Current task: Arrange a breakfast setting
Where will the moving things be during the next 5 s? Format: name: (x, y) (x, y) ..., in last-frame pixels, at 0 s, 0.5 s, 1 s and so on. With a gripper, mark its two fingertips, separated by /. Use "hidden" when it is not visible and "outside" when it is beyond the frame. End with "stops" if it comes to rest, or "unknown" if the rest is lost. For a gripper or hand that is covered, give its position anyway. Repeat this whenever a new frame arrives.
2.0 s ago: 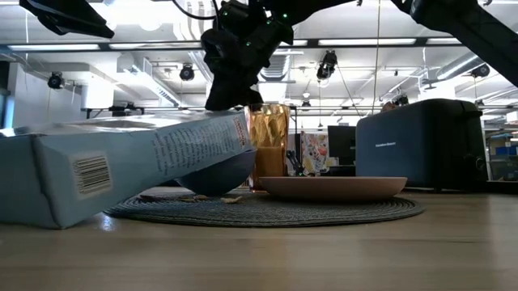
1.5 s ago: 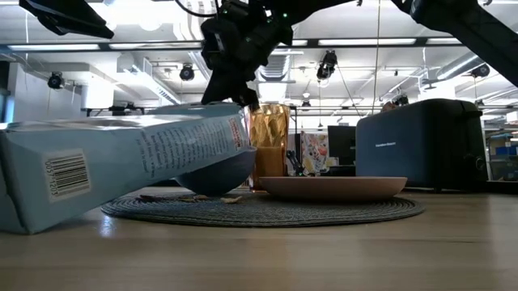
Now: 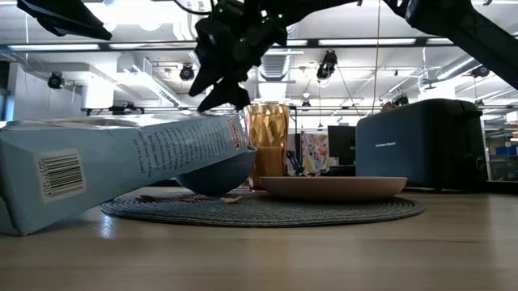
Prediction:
light blue cereal bag: (107, 163) (104, 164) (101, 164) (100, 163) (88, 156) (77, 147) (81, 129) (123, 117) (119, 111) (116, 105) (113, 109)
robot's left gripper: (110, 37)/(102, 27) (110, 39)/(102, 29) (109, 40)/(101, 31) (108, 42)/(100, 33) (108, 42)/(100, 33) (108, 42)/(100, 33) (112, 33)/(106, 24) (98, 13)/outside (75, 48)/(58, 29) (36, 46)/(1, 14) (25, 28)/outside
robot's right gripper: (199, 97)/(206, 109) (200, 102)/(207, 114) (195, 103)/(201, 115) (193, 112)/(199, 123) (189, 98)/(191, 108) (185, 91)/(185, 91) (182, 58)/(182, 58) (194, 16)/(194, 16) outside outside outside

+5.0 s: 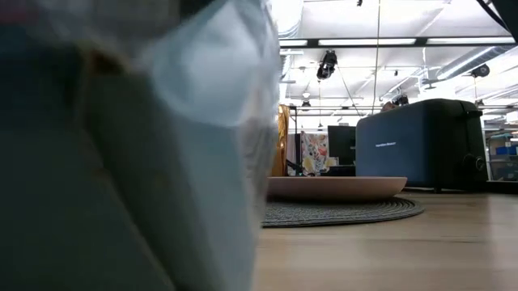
light blue cereal bag: (113, 109) (138, 117) (210, 121) (215, 121) (235, 129) (235, 137) (155, 117) (76, 97) (32, 81) (41, 72) (37, 69)
robot's left gripper: (25, 28)/outside outside outside outside outside outside outside outside outside outside outside

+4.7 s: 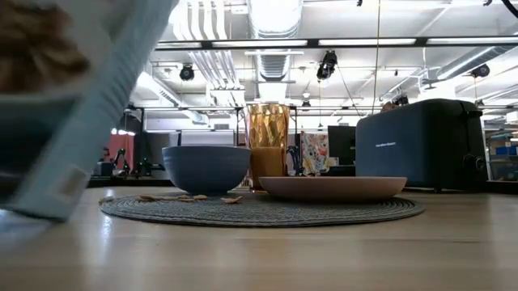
light blue cereal bag: (44, 69) (32, 69) (20, 69) (20, 73) (19, 73) (20, 73) (10, 73) (1, 73) (7, 72) (25, 69) (50, 69)
round woven placemat: (263, 208) (268, 208) (274, 208) stops

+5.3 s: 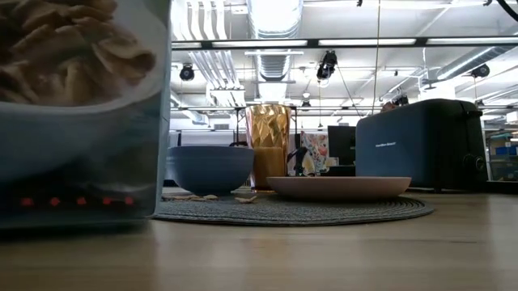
light blue cereal bag: (65, 69) (57, 65) (53, 57) (39, 53) (32, 55) (36, 61) (55, 72) (74, 82) (91, 85) (105, 77) (114, 85)
robot's left gripper: outside outside outside outside outside outside outside (23, 50)/(23, 50) (45, 33)/(45, 33) (86, 10)/(86, 10) (104, 37)/(104, 37)
robot's right gripper: outside outside outside outside outside outside outside outside outside/(224, 6) (221, 4)/(226, 10) (221, 3)/(227, 11)

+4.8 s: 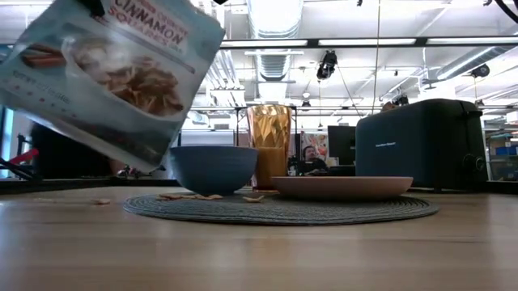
light blue cereal bag: (109, 77) (121, 97) (118, 112) (116, 116) (113, 120) (113, 121) (113, 121) (113, 121) (113, 121) (112, 120) (104, 120)
robot's left gripper: (102, 14)/(102, 14) (110, 53)/(110, 53) (115, 73)/(115, 73) (91, 114)/(91, 114) (94, 110)/(94, 110) (97, 114)/(99, 115) (83, 116)/(99, 122) (83, 132)/(107, 139) (79, 151)/(106, 155) (86, 159)/(111, 161) (85, 160)/(99, 162)

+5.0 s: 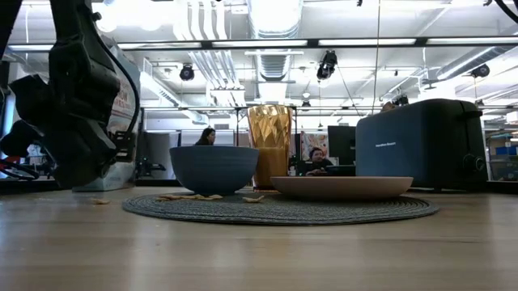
robot's left gripper: (85, 160)/(99, 162) (70, 158)/(86, 161) (71, 159)/(87, 162) (72, 158)/(88, 162) (70, 160)/(92, 168) (61, 166)/(88, 174) (68, 163)/(91, 173) (131, 92)/(133, 105) (136, 76)/(143, 79) (137, 85)/(140, 83) (129, 99)/(132, 96)
robot's right gripper: outside/(226, 7) outside/(226, 7) outside/(226, 7) outside/(226, 7) outside/(226, 8) outside/(225, 8) outside/(225, 8) outside/(225, 8) outside/(216, 1) outside outside

